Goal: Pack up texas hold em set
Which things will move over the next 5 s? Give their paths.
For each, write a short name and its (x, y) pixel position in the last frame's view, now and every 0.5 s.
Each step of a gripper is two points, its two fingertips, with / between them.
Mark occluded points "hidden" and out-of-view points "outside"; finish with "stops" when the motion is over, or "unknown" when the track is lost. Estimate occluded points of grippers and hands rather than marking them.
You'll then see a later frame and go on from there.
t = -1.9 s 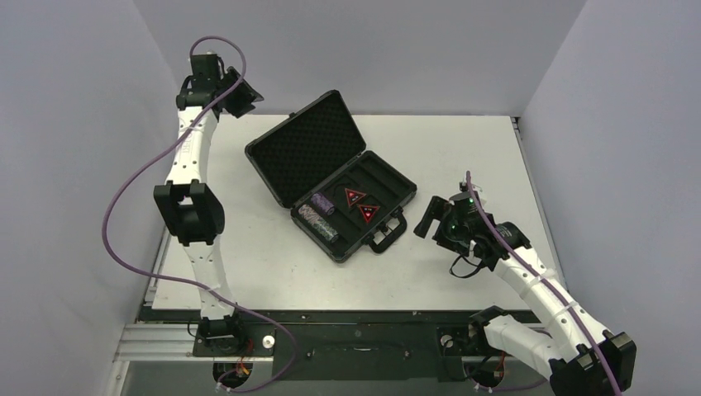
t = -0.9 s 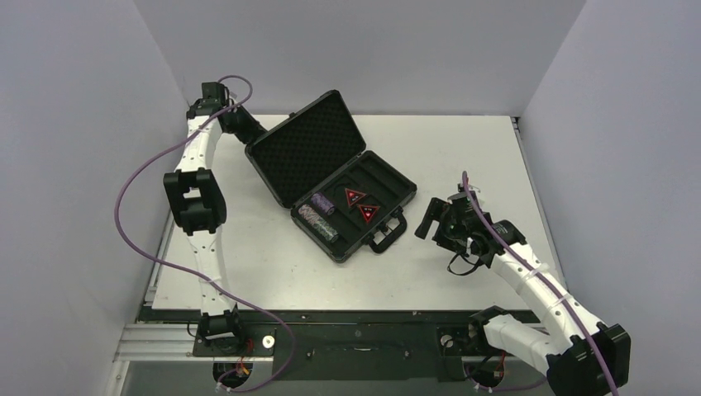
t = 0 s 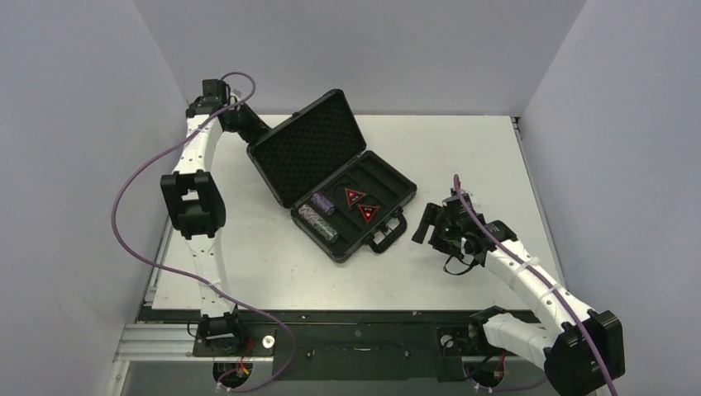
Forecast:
black poker case: (332, 176) (335, 177) (337, 177) (340, 179) (345, 184) (351, 195) (354, 202) stops
robot's left gripper: (279, 135)/(279, 135) (289, 135)/(289, 135) (298, 147)/(298, 147) (304, 148)/(304, 148) (312, 152)/(312, 152) (322, 154)/(322, 154) (331, 165)/(331, 165) (357, 184)/(357, 184) (359, 207)/(359, 207) (359, 213)/(359, 213) (357, 227)/(357, 227)
robot's right gripper: (415, 239)/(438, 248) (412, 246)/(425, 250) (409, 247)/(419, 251) (408, 247)/(416, 250) (409, 248)/(417, 251) (415, 252)/(422, 255) (416, 254)/(422, 256) (411, 250)/(413, 251) (401, 248)/(401, 248) stops

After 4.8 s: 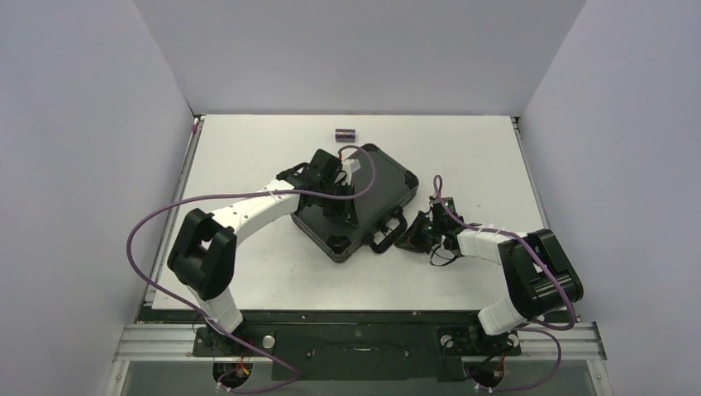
robot's right gripper: (397, 244)/(397, 244) (397, 241)/(397, 241) (397, 239)/(397, 239) (393, 226)/(393, 226) (385, 218)/(385, 218) (386, 218)/(386, 218) (393, 214)/(393, 214) (388, 227)/(388, 227) (386, 231)/(386, 231) stops

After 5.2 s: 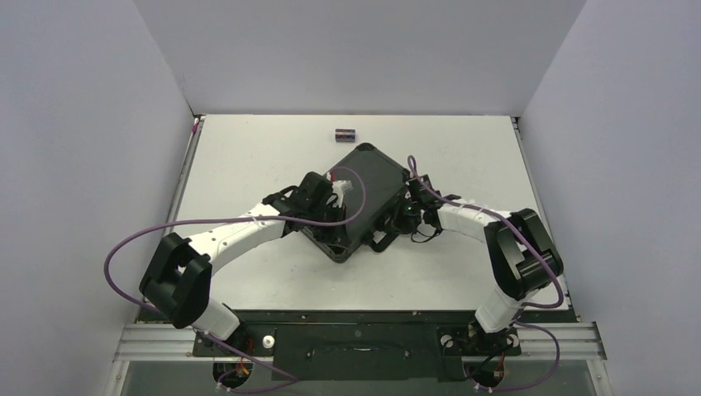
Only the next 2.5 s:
robot's left gripper: (349, 246)/(349, 246) (347, 236)/(347, 236) (324, 198)/(349, 203) (285, 177)/(317, 186) (254, 180)/(290, 186) (249, 182)/(285, 187)
robot's right gripper: (386, 230)/(386, 230) (405, 220)/(410, 221) (406, 182)/(428, 187) (431, 166)/(452, 172) (451, 174)/(471, 186) (450, 174)/(469, 186)

